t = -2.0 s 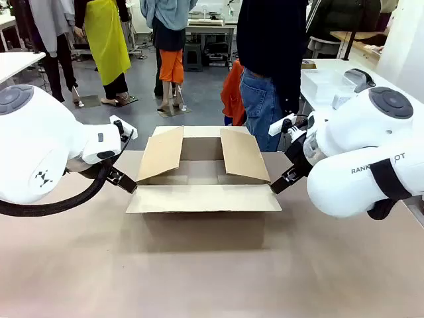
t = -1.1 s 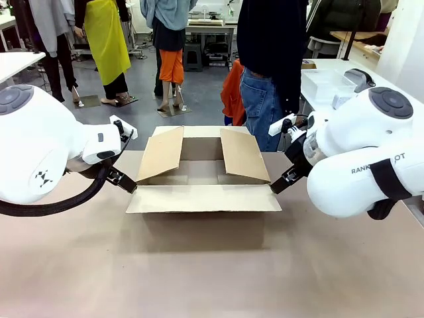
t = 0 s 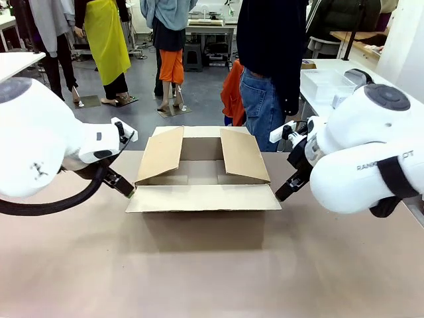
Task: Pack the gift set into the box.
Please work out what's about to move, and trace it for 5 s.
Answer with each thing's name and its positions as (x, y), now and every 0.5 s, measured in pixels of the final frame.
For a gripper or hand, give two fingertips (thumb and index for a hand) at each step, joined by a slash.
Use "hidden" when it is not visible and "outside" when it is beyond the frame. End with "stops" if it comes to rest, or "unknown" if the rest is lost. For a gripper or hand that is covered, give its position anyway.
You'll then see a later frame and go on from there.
gray CAMPUS pencil pouch: (359, 81) (359, 81) (360, 80) (361, 80) (365, 68) (334, 60) (319, 76) hidden hidden hidden hidden
hand on the left: (295, 128)/(290, 131) (295, 129)/(288, 130) (291, 129)/(284, 131) (287, 130)/(279, 133) (284, 131)/(276, 134) (294, 128)/(287, 131) (293, 128)/(286, 131) outside outside outside outside
hand on the right: outside outside outside outside (364, 64)/(373, 58) (333, 56)/(343, 51) (318, 72)/(327, 67) (317, 74)/(325, 74) outside outside (347, 63)/(358, 59)
robot's left gripper: (130, 196)/(108, 180) (72, 153)/(51, 143) outside outside (36, 130)/(42, 143) (145, 136)/(124, 145) (145, 132)/(124, 141) (184, 138)/(154, 138) (199, 152)/(167, 151) (194, 149)/(161, 148) (195, 150)/(164, 149)
robot's right gripper: (301, 181)/(280, 197) (346, 150)/(320, 157) outside outside (394, 145)/(379, 128) (290, 162)/(264, 171) (276, 154)/(250, 162) (264, 146)/(235, 148) stops

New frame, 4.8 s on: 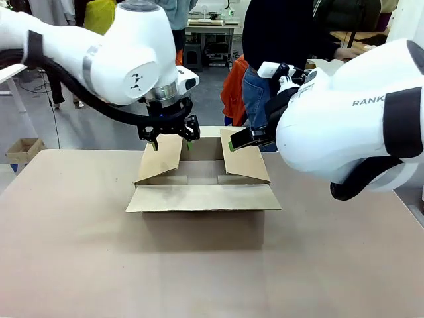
hand on the left: outside outside outside (269, 129)/(263, 133) outside outside outside (286, 128)/(279, 132) (279, 130)/(272, 134) (283, 131)/(276, 135) (292, 129)/(285, 133)
hand on the right: (351, 60)/(363, 56) (342, 66)/(351, 62) (332, 72)/(340, 68) outside outside outside outside outside (348, 106)/(355, 106) outside outside
robot's left gripper: (191, 149)/(159, 148) (193, 153)/(163, 151) (183, 156)/(153, 151) (168, 142)/(136, 139) (137, 141)/(104, 145) (117, 153)/(87, 164) (118, 156)/(89, 168) stops
robot's right gripper: (262, 143)/(233, 146) (262, 143)/(233, 146) (262, 143)/(233, 146) (262, 143)/(233, 146) (262, 143)/(233, 146) (262, 143)/(233, 146) (267, 148)/(237, 152) (263, 124)/(228, 134) (247, 125)/(216, 140) (238, 144)/(212, 157) (248, 147)/(222, 159)

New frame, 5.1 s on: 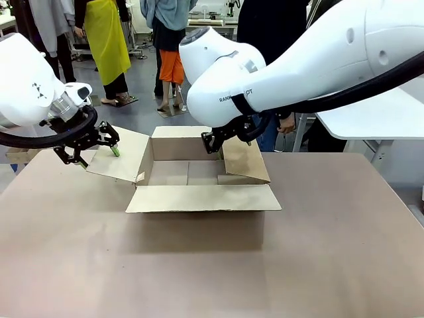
translucent plastic basket: hidden (327, 85) hidden hidden (303, 81) (295, 91) (287, 96) (279, 99) (232, 88) (204, 124) (200, 143)
gray CAMPUS pencil pouch: hidden hidden hidden hidden hidden (296, 88) (288, 90) (278, 93) (237, 81) (211, 114) (207, 134)
white power strip: hidden hidden hidden hidden hidden (291, 95) (282, 97) (270, 101) (218, 86) (187, 124) (182, 146)
hand on the left: (293, 128)/(286, 133) (291, 129)/(284, 133) outside outside (296, 85)/(297, 96) (279, 82)/(283, 96) (262, 83)/(264, 99) (246, 84)/(244, 103) (199, 68)/(190, 78) (161, 104)/(154, 113) outside
hand on the right: outside outside outside (307, 65)/(317, 68) (303, 67)/(313, 70) (299, 71)/(311, 74) outside outside (264, 74)/(266, 87) (250, 109)/(257, 119) outside
robot's right gripper: (249, 145)/(223, 156) (278, 129)/(248, 140) (306, 141)/(274, 144) (308, 146)/(277, 145) stops

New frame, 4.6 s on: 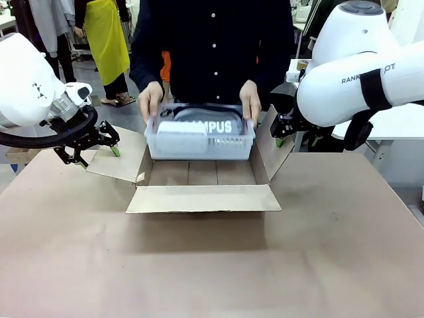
translucent plastic basket: (200, 133) (200, 146) (200, 158) (200, 170) (200, 170) (200, 170) (200, 170) (200, 170) (200, 170) (200, 170) hidden
gray CAMPUS pencil pouch: (207, 123) (207, 137) (207, 150) (207, 164) (207, 164) (207, 164) (207, 164) (207, 164) (207, 164) (207, 164) hidden
white power strip: (182, 134) (182, 149) (183, 164) (183, 178) (183, 178) (183, 178) (183, 178) (183, 178) (183, 178) (183, 178) hidden
hand on the left: (154, 115)/(148, 123) outside outside outside outside (152, 136)/(149, 142) (140, 127)/(134, 134) (151, 139)/(146, 147) (152, 149)/(151, 159) (136, 154)/(143, 166) (160, 157)/(162, 173)
hand on the right: (246, 118)/(255, 127) outside outside outside outside (259, 145)/(265, 150) (259, 132)/(262, 141) (238, 133)/(241, 143) (242, 139)/(252, 146) (241, 141)/(260, 151) (236, 140)/(246, 142)
robot's left gripper: (117, 155)/(88, 167) (117, 155)/(88, 167) (117, 155)/(88, 167) (118, 150)/(90, 165) (40, 117)/(41, 151) (31, 126)/(41, 160) (26, 120)/(38, 156) stops
robot's right gripper: (311, 144)/(280, 144) (311, 144)/(280, 144) (311, 144)/(280, 144) (307, 142)/(277, 139) (338, 131)/(328, 107) (361, 158)/(362, 128) (363, 146)/(366, 115) stops

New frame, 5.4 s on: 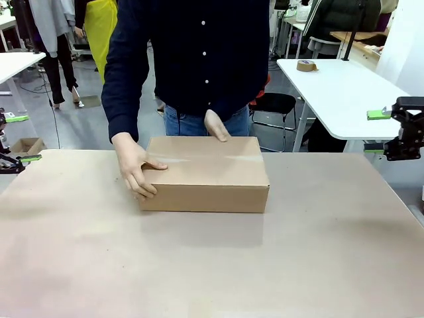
brown cardboard box: (203, 174) (208, 190) (205, 191) stops
hand on the left: (167, 167)/(156, 192) (185, 146)/(150, 147) (186, 145)/(152, 145) (186, 145)/(154, 146) (185, 145)/(155, 148) stops
hand on the right: (224, 140)/(230, 140) (242, 176)/(257, 189) (239, 172)/(254, 189) (237, 161)/(251, 177) (235, 150)/(247, 165) (234, 144)/(245, 158) stops
robot's left gripper: (26, 121)/(38, 157) (26, 121)/(38, 157) (27, 121)/(38, 157) (85, 137)/(97, 168) (120, 161)/(131, 179) (139, 154)/(150, 158) (166, 172)/(170, 148) (169, 175)/(172, 151) (172, 181)/(174, 156) (178, 183)/(179, 159) (179, 180)/(178, 157)
robot's right gripper: (364, 147)/(366, 117) (364, 147)/(366, 117) (364, 147)/(366, 117) (311, 152)/(311, 131) (266, 157)/(264, 152) (245, 146)/(248, 151) (226, 136)/(225, 156) (225, 142)/(224, 163) (220, 155)/(220, 173) (225, 155)/(223, 171) (229, 153)/(228, 168)

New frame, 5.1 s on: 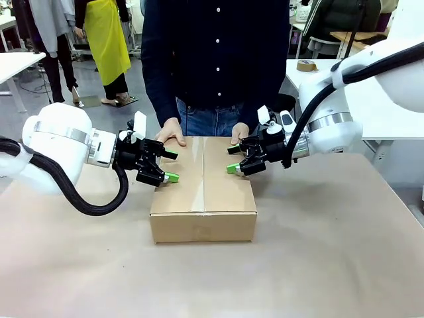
brown packing tape roll: (306, 66) (306, 66) (306, 66) (306, 66) (299, 67) (266, 75) (232, 83) (212, 92) (212, 101) (211, 109) (209, 113)
hand on the left: (185, 144)/(157, 148) (179, 134)/(161, 140) outside outside (231, 116)/(222, 120) (218, 104)/(215, 108) (206, 92)/(207, 95) (200, 109)/(205, 113) (206, 170)/(212, 176) (212, 223)/(218, 229) (207, 231)/(215, 236)
hand on the right: (234, 144)/(245, 158) (237, 135)/(244, 142) (251, 133)/(256, 139) (274, 95)/(282, 96) (286, 65)/(297, 64) (254, 67)/(265, 72) (222, 70)/(234, 80) (204, 76)/(216, 90) (207, 89)/(218, 103) (207, 104)/(219, 117) (206, 108)/(217, 121)

